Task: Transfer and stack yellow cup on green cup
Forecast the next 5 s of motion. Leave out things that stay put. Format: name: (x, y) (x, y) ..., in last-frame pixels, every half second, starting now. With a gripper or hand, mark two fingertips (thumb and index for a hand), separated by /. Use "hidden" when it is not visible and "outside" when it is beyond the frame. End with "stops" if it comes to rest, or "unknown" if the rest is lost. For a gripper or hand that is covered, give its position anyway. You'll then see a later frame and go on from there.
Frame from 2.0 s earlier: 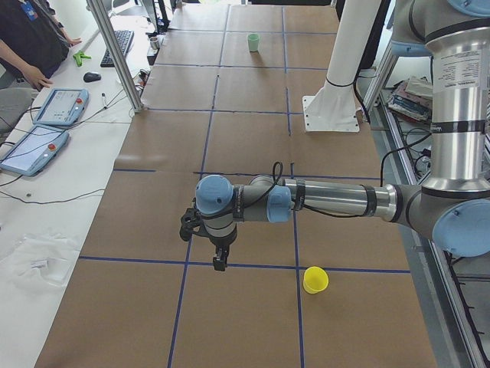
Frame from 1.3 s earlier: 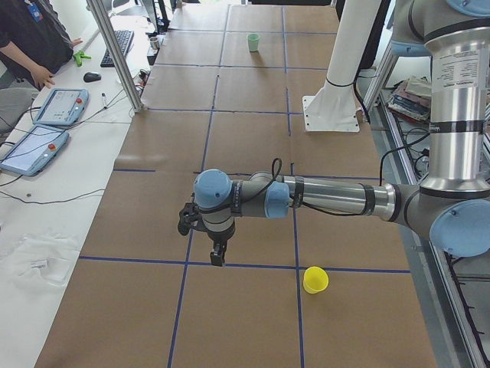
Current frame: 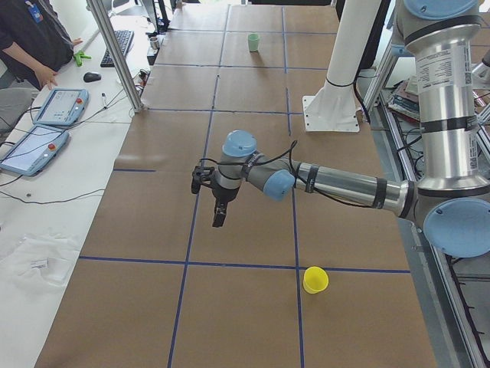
robot's left gripper: (215, 226)/(218, 205) (240, 233)/(232, 215) (260, 251)/(243, 237) (278, 256)/(255, 248) (300, 249)/(274, 247) (315, 249)/(290, 248) (320, 250)/(295, 251) (321, 261)/(296, 262) (326, 273)/(300, 273) (328, 277)/(302, 277) (328, 283)/(302, 282)

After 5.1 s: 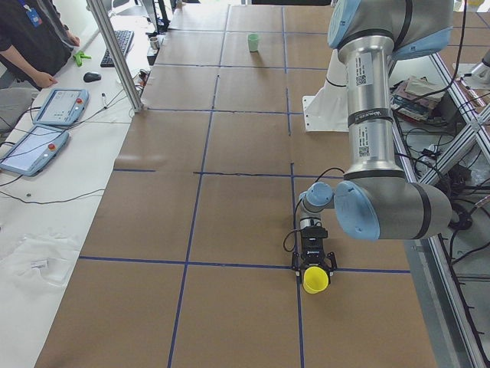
yellow cup: (315, 280) (315, 280) (315, 280) (305, 280) (289, 280) (273, 281) (231, 279) (188, 278) (150, 263) (124, 211) (126, 162)
robot's left gripper: (328, 284)/(302, 283) (327, 289)/(302, 289) (324, 292)/(305, 291) (326, 293)/(306, 292) (306, 294)/(286, 293) (279, 296)/(258, 292) (246, 303)/(226, 296) (196, 307)/(180, 293) (153, 283)/(145, 264) (118, 221)/(117, 201) (114, 149)/(120, 134)

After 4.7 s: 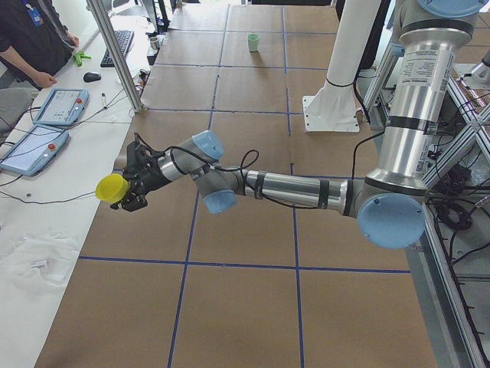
yellow cup: (113, 189) (136, 141) (160, 94) (186, 69) (197, 64) (199, 63) (201, 62) (203, 65) (204, 70) stops
robot's left gripper: (111, 192)/(113, 174) (125, 118)/(133, 105) (156, 92)/(164, 82) (184, 81)/(188, 72) (192, 71)/(195, 63) (191, 71)/(193, 63) (197, 72)/(199, 64) (199, 76)/(201, 68) (200, 80)/(202, 73) stops
robot's right gripper: (249, 4)/outside (249, 4)/outside (248, 3)/outside (246, 3)/outside (238, 6)/(239, 1) (229, 13)/(230, 8) (222, 25)/(224, 21) (212, 32)/(215, 26) (202, 39)/(205, 32) (197, 47)/(201, 39) (201, 57)/(204, 48)

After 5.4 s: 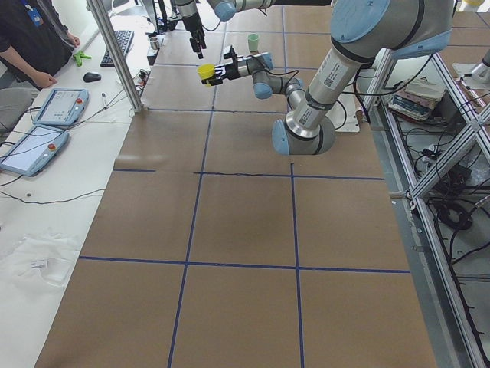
yellow cup: (207, 74) (207, 74) (207, 74) (207, 76) (207, 76) (207, 76) (207, 76) (207, 76) (205, 73) (197, 64) (189, 54)
robot's right gripper: (200, 62)/(203, 53) (202, 69)/(204, 61) (205, 72)/(207, 65) (207, 72)/(207, 68) (207, 71)/(207, 69) (206, 72)/(206, 69) (206, 73)/(207, 71) (206, 72)/(207, 71) (206, 71)/(206, 70) (200, 64)/(200, 63) (190, 49)/(190, 49)

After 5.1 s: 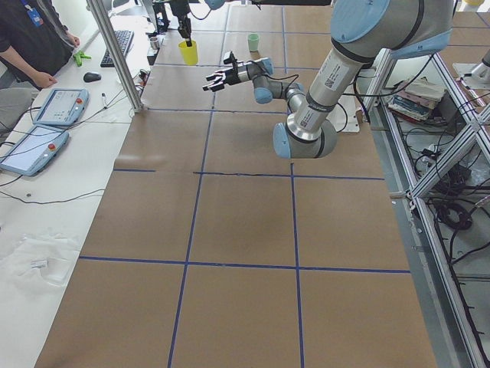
yellow cup: (188, 53) (193, 44) (199, 35) (207, 26) (222, 16) (233, 16) (240, 19) (248, 23) (250, 27) (252, 30) (252, 30)
hand on the left: (57, 81)/(53, 84) (57, 81)/(53, 84) (57, 81)/(53, 84) (56, 81)/(53, 85) (55, 81)/(52, 86) (54, 82)/(51, 88) (53, 85)/(48, 90) stops
hand on the right: (73, 44)/(80, 44) (73, 44)/(80, 44) (73, 44)/(80, 44) (73, 44)/(79, 44) (73, 44)/(79, 45) (72, 47)/(79, 46) (70, 50)/(80, 46) (68, 53)/(81, 47) stops
robot's left gripper: (203, 89)/(206, 80) (203, 90)/(206, 81) (202, 81)/(207, 73) (189, 87)/(196, 77) (181, 112)/(189, 101) (184, 133)/(191, 120) (198, 142)/(204, 126) (205, 140)/(210, 124) stops
robot's right gripper: (189, 47)/(189, 47) (183, 38)/(183, 37) (192, 31)/(192, 31) (207, 21)/(208, 21) (222, 12)/(222, 12) (234, 9)/(234, 9) (243, 11)/(243, 11) (247, 21)/(247, 20) (249, 24)/(249, 23) stops

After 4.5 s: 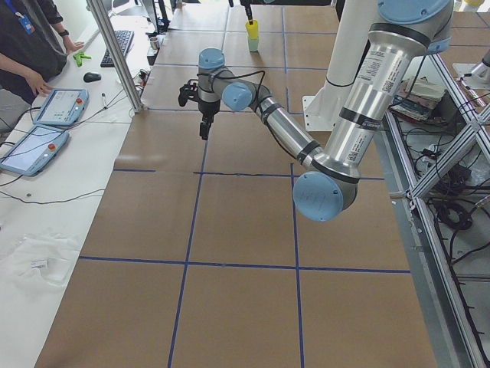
robot's left gripper: (205, 140)/(210, 124) (205, 140)/(210, 124) (205, 140)/(211, 124) (205, 140)/(211, 124) (205, 140)/(211, 124) (206, 139)/(212, 123) (197, 152)/(207, 136) (174, 195)/(190, 177) (196, 253)/(208, 228) (214, 277)/(223, 250) (218, 281)/(225, 254)
robot's right gripper: (251, 26)/(251, 26) (251, 27)/(251, 27) (251, 27)/(251, 27) (251, 29)/(250, 26) (250, 28)/(249, 22) (250, 13)/(248, 6) (254, 5)/outside stops

